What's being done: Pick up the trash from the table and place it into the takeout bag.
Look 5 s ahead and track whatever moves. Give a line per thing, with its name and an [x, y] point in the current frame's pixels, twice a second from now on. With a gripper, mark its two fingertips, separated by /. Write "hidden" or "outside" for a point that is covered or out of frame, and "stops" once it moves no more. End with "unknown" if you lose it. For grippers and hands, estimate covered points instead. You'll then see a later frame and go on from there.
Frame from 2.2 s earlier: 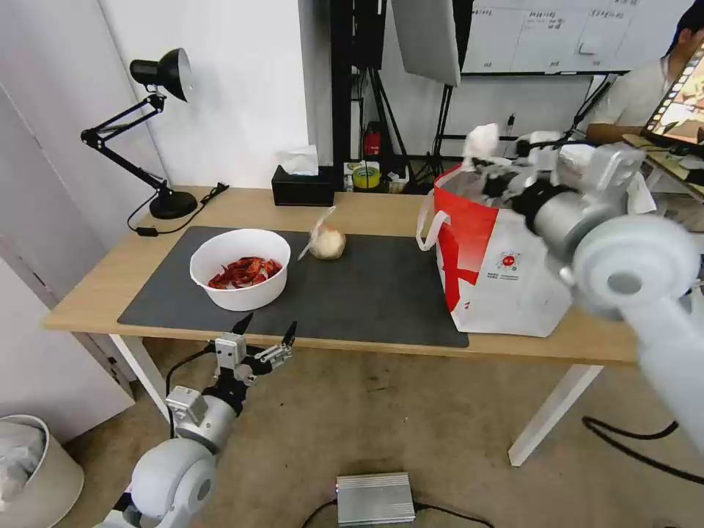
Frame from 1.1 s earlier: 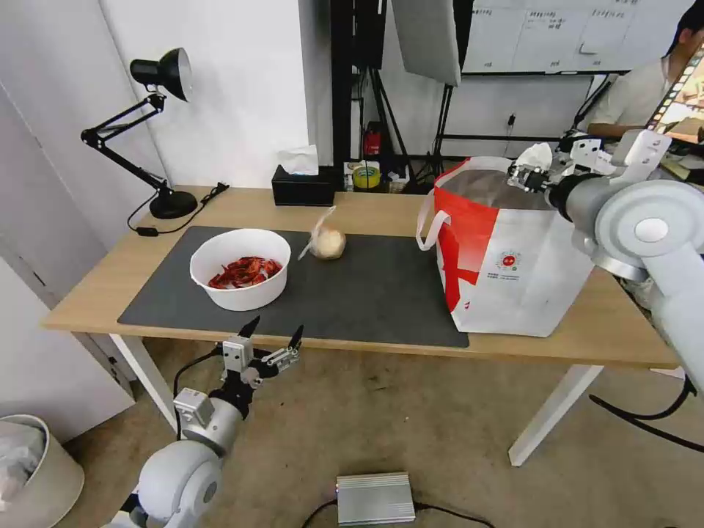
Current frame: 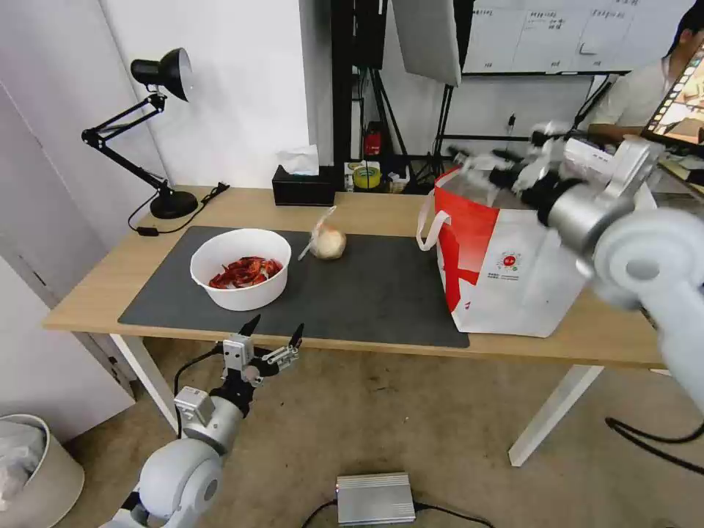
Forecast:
robot's left gripper: [258, 317]/[303, 326] [254, 314]/[300, 322] [253, 316]/[298, 324] [249, 315]/[294, 323] [251, 317]/[296, 326] [256, 318]/[300, 327] [253, 322]/[297, 330] [251, 326]/[295, 333] [255, 330]/[299, 338] [259, 331]/[304, 337] [263, 332]/[307, 339]
robot's right gripper: [491, 157]/[446, 155] [455, 237]/[410, 256] [456, 301]/[413, 322] [451, 324]/[411, 344] [447, 331]/[407, 351] [429, 303]/[391, 320] [389, 252]/[352, 261] [356, 218]/[320, 222] [345, 210]/[310, 211] [344, 229]/[310, 232] [344, 242]/[312, 244]

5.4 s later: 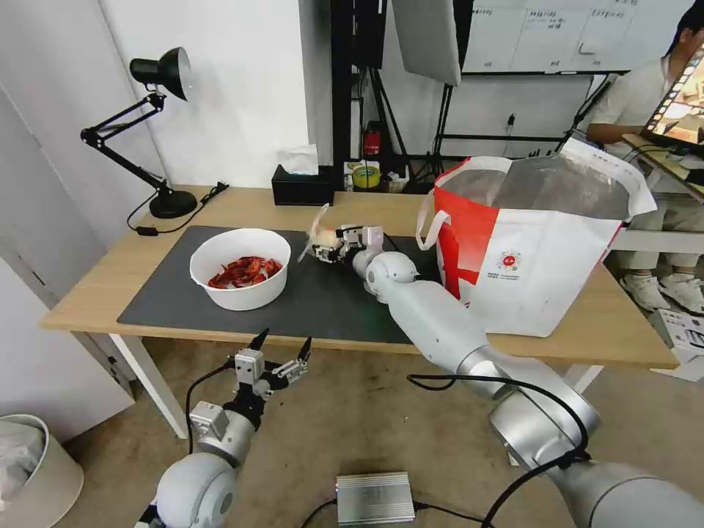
bun in knotted plastic bag: [323, 239] [337, 233] [352, 233] [377, 246] [426, 219] [470, 200] [505, 193] [541, 187] [559, 182] [553, 186] hidden
robot's right gripper: [337, 245]/[315, 247] [331, 244]/[326, 244] [353, 232]/[352, 232] [375, 261]/[374, 262] [415, 251]/[414, 251] [499, 175]/[497, 176] [554, 165]/[553, 165] [557, 194]/[555, 194] [561, 193]/[558, 193] [574, 195]/[542, 192] [588, 196]/[536, 190]

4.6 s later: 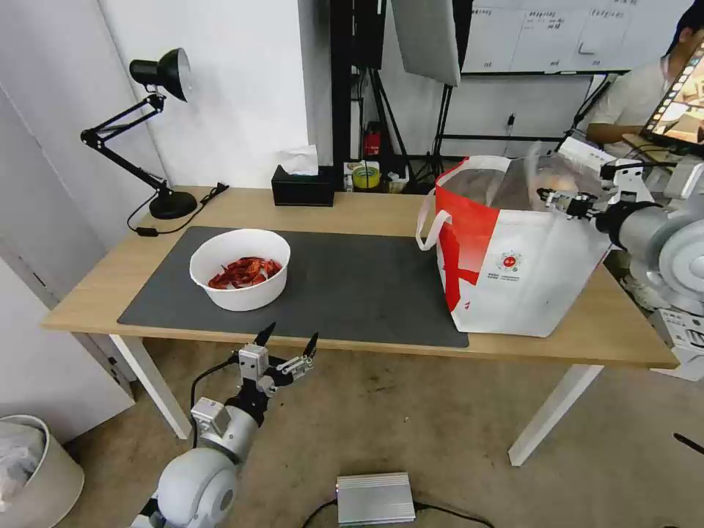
robot's left gripper: [273, 326]/[318, 335] [275, 325]/[319, 334] [271, 323]/[315, 332] [253, 323]/[297, 330] [251, 323]/[295, 331] [252, 324]/[297, 332] [251, 324]/[296, 332] [253, 324]/[297, 332] [237, 317]/[282, 323] [197, 296]/[245, 302] [170, 262]/[218, 259]
robot's right gripper: [578, 195]/[540, 191] [588, 195]/[536, 189] [554, 139]/[508, 134] [476, 226]/[438, 242] [468, 313]/[431, 333] [467, 344]/[430, 363] [463, 348]/[425, 365] [470, 337]/[429, 354] stops

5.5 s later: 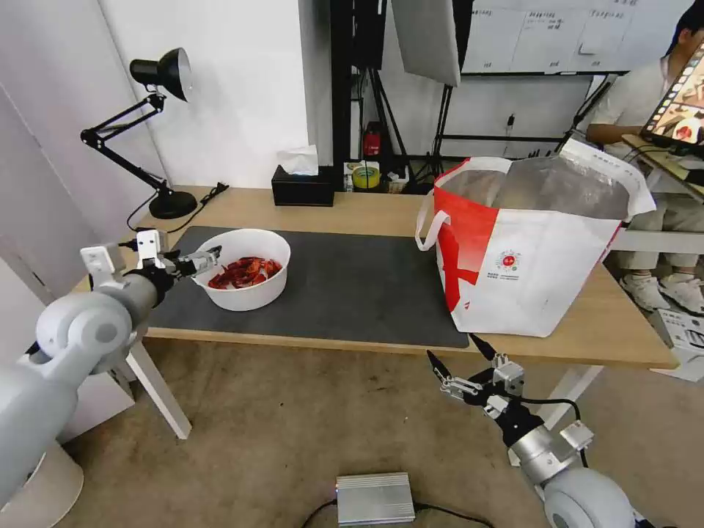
white bowl of crayfish shells: [240, 268] [240, 268] [240, 268] [240, 268] [240, 268] [241, 272] [249, 274] [280, 240] [330, 201] [380, 163] [423, 144]
robot's left gripper: [179, 253]/[223, 248] [173, 266]/[216, 261] [179, 275]/[220, 266] [180, 276]/[220, 268] [191, 274]/[215, 270] [202, 271]/[204, 271] [211, 266]/[211, 266] [237, 230]/[238, 230] [281, 185]/[281, 185] [324, 149]/[324, 149] [380, 134]/[380, 134]

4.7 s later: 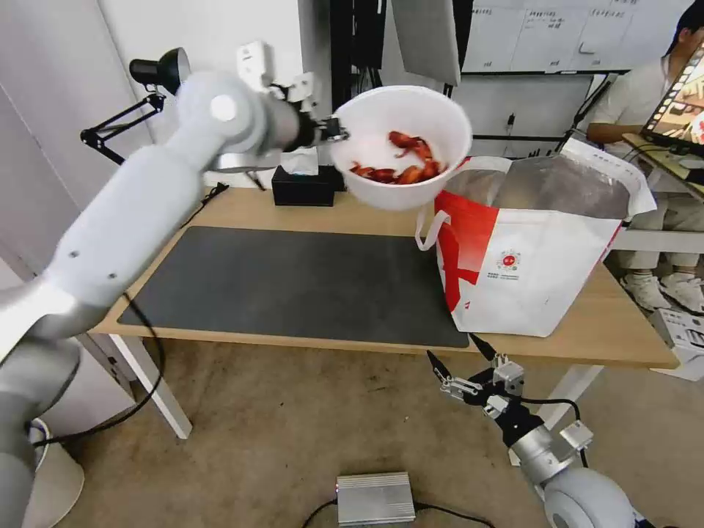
white bowl of crayfish shells: [400, 147] [438, 142] [474, 143] [506, 148] [520, 144] hidden hidden hidden hidden hidden hidden
robot's left gripper: [346, 134]/[346, 134] [388, 131]/[388, 131] [417, 130]/[417, 130] [448, 146]/[448, 146] [458, 135]/[459, 134] [445, 156]/[446, 156] [455, 170]/[461, 170] [438, 162]/[473, 164] [385, 165]/[434, 167] [302, 214]/[343, 217] [247, 262]/[287, 267]

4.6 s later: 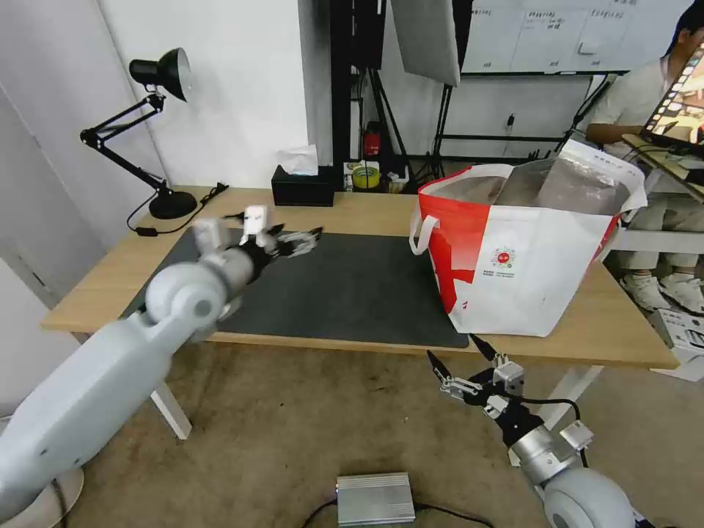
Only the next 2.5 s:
robot's left gripper: [285, 224]/[326, 226] [240, 265]/[280, 271] [202, 275]/[246, 278] [192, 299]/[237, 299] [186, 303]/[232, 303] [186, 303]/[232, 302]

